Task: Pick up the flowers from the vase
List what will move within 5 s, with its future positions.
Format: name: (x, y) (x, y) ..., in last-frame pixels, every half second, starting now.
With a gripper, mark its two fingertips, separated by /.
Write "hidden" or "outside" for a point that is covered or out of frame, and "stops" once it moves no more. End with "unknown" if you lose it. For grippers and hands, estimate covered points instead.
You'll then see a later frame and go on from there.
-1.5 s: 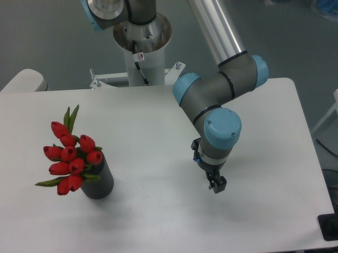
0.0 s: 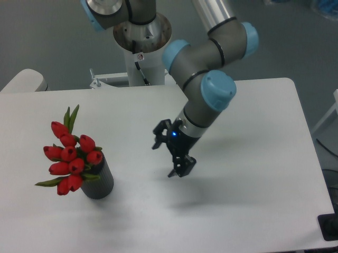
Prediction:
red tulip bouquet: (73, 158) (73, 158) (73, 158) (73, 158) (70, 159) (71, 157) (68, 153) (60, 139) (64, 131) (80, 124) (96, 117)
gripper: (171, 174)/(156, 149) (135, 170)/(117, 143) (107, 173)/(88, 144) (91, 175)/(74, 146) (80, 175)/(68, 154) (81, 170)/(77, 163) (76, 163)/(71, 155) (62, 153)/(57, 145) (70, 149)/(65, 141) (86, 141)/(80, 133) (97, 139)/(90, 131)

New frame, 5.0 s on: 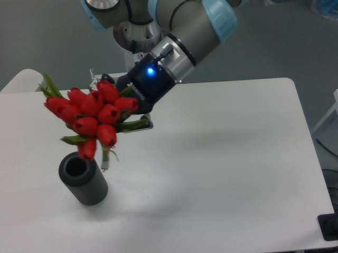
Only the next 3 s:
red tulip bouquet: (96, 117) (140, 143) (168, 165) (187, 176) (194, 184) (202, 191) (206, 195)
gripper: (97, 139)/(90, 131) (148, 158)/(141, 152) (183, 168)/(177, 163) (203, 173)/(197, 169) (214, 186)/(209, 181) (216, 190)/(213, 187) (216, 189)/(214, 186)

